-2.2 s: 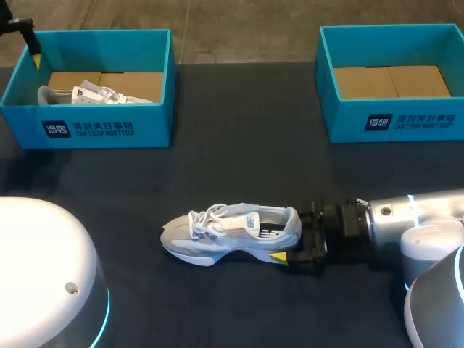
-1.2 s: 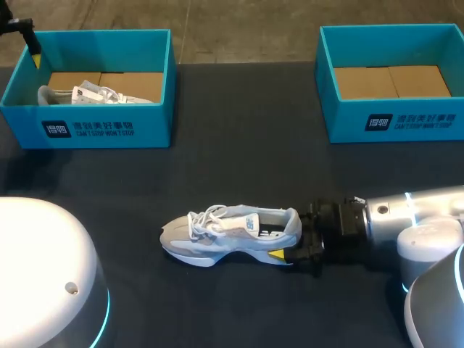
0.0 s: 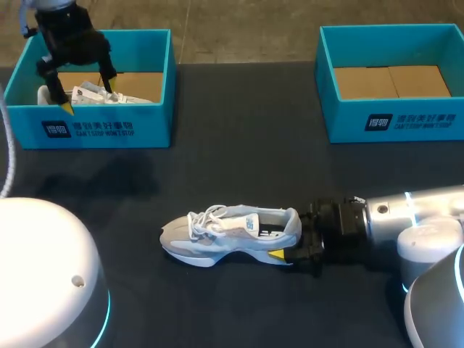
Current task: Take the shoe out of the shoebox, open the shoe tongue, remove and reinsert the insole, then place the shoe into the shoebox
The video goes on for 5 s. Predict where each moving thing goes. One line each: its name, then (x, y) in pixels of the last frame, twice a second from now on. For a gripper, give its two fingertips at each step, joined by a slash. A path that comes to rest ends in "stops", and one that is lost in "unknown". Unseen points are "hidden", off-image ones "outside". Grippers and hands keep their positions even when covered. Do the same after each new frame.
robot's left gripper: (108, 93)/(73, 113) (106, 95)/(72, 115) (108, 117)/(88, 143) (105, 125)/(107, 151) (119, 151)/(139, 170) (119, 156)/(153, 167) (145, 186)/(188, 188) (179, 204)/(222, 205) (209, 207)/(251, 208) (219, 215)/(261, 218) (226, 224)/(267, 227)

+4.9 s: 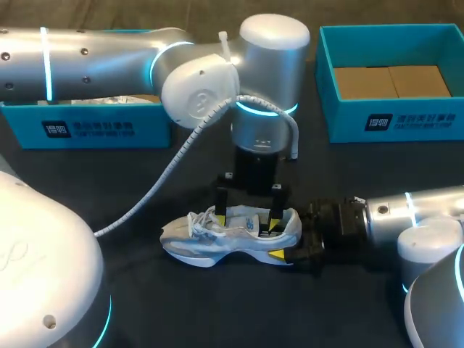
robot's left gripper: (226, 224)/(267, 226) (222, 228)/(262, 231) (222, 227)/(259, 231) (216, 226)/(250, 231) (213, 222)/(243, 226) (209, 219)/(228, 220) (214, 218)/(224, 217) (202, 215)/(204, 215) (173, 218)/(175, 218) (165, 230)/(169, 229) (144, 221)/(175, 213)

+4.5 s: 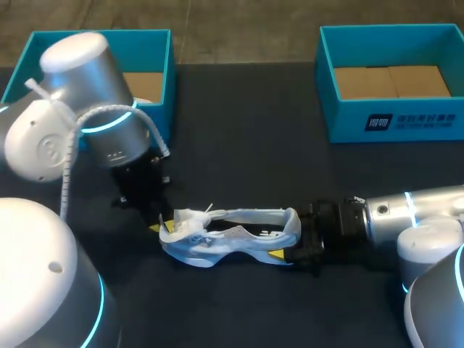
robot's left gripper: (165, 230)/(169, 229) (144, 221)/(175, 213) (158, 197)/(181, 198) (201, 193)/(202, 194) (212, 190)/(212, 191) (230, 194)/(230, 195) (243, 199)/(243, 199) (259, 210)/(259, 210) (258, 227)/(258, 228) (247, 236)/(247, 236) (236, 243)/(236, 243)

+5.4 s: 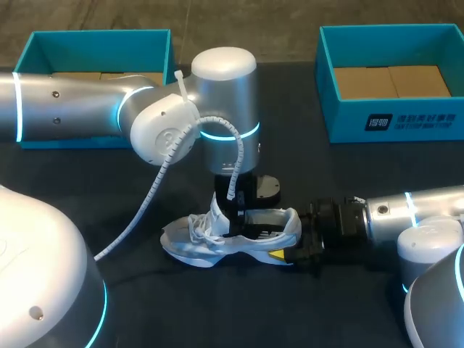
black and blue insole: (236, 233) (236, 233) (236, 232) (237, 229) (236, 226) (236, 225) (236, 224) (236, 225) (236, 225) (236, 225) hidden
robot's left gripper: (238, 239)/(238, 246) (241, 236)/(241, 247) (240, 231)/(241, 239) (243, 228)/(243, 231) (240, 226)/(240, 226) (237, 221)/(237, 222) (232, 219)/(232, 220) (234, 213)/(232, 223) (242, 208)/(240, 224) (249, 213)/(248, 230) (257, 213)/(256, 231)

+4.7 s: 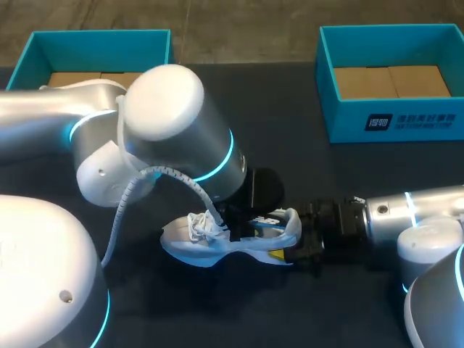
robot's left gripper: (254, 213)/(253, 232) (264, 218)/(263, 237) (272, 219)/(272, 236) (273, 224)/(273, 225) (275, 221)/(275, 222) (274, 217)/(274, 218) (273, 211)/(273, 212) (267, 211)/(266, 221) (264, 211)/(262, 232) (263, 217)/(261, 237) (266, 218)/(265, 237)

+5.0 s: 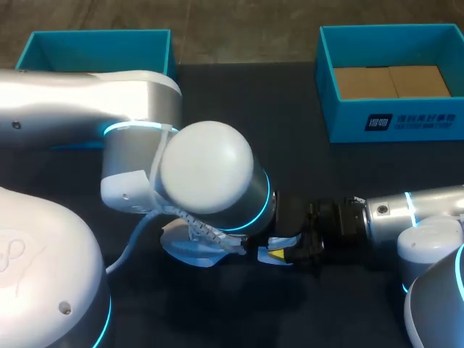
black and blue insole: hidden hidden hidden (238, 223) (240, 221) (241, 220) (243, 222) (245, 222) (246, 221) (246, 220) (249, 218)
robot's left gripper: (266, 218)/(265, 237) (266, 217)/(266, 234) (265, 219)/(265, 227) (268, 218)/(268, 220) (266, 212)/(266, 213) (268, 209)/(268, 211) (277, 209)/(277, 218) (272, 208)/(273, 224) (266, 209)/(267, 224) (267, 214)/(269, 227) (272, 216)/(273, 219)

